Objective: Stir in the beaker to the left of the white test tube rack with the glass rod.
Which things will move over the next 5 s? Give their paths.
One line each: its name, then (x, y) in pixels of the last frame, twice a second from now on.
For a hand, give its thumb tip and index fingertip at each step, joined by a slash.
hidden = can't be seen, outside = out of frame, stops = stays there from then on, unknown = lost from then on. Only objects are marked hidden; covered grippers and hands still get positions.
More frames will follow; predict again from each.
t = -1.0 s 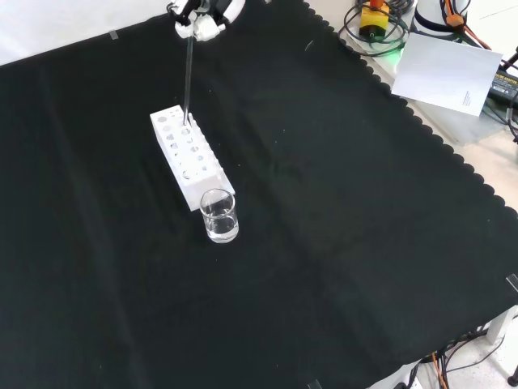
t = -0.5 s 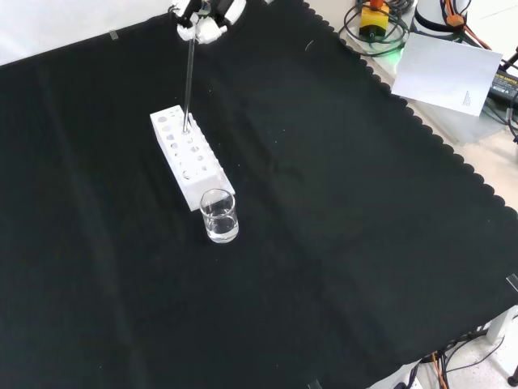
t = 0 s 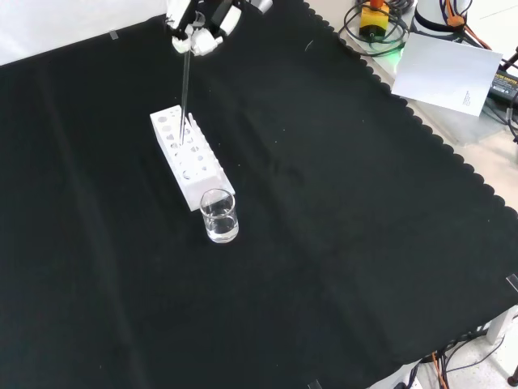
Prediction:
glass stirring rod: (185, 91) (191, 118) (206, 135) (216, 140) (219, 144) (211, 148) (215, 162) (218, 173) (217, 181) (210, 184) (209, 179)
five-fingered robot hand: (195, 45)/(182, 47) (202, 70)/(190, 73) (218, 87)/(205, 92) (227, 93)/(215, 98) (230, 98)/(217, 104) (223, 102)/(211, 108) (225, 116)/(213, 121) (225, 129)/(214, 135) (224, 138)/(213, 145) (216, 141)/(205, 149) (213, 135)/(203, 142)

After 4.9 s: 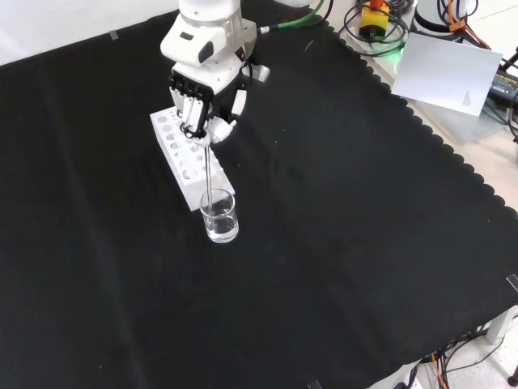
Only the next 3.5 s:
glass stirring rod: (208, 177) (214, 183) (218, 186) (219, 185) (221, 184) (219, 187) (212, 188) (210, 180)
five-fingered robot hand: (212, 134)/(202, 141) (219, 140)/(208, 148) (223, 143)/(213, 151) (225, 142)/(214, 150) (226, 142)/(216, 150) (224, 146)/(213, 154) (218, 146)/(207, 154) (216, 136)/(206, 144)

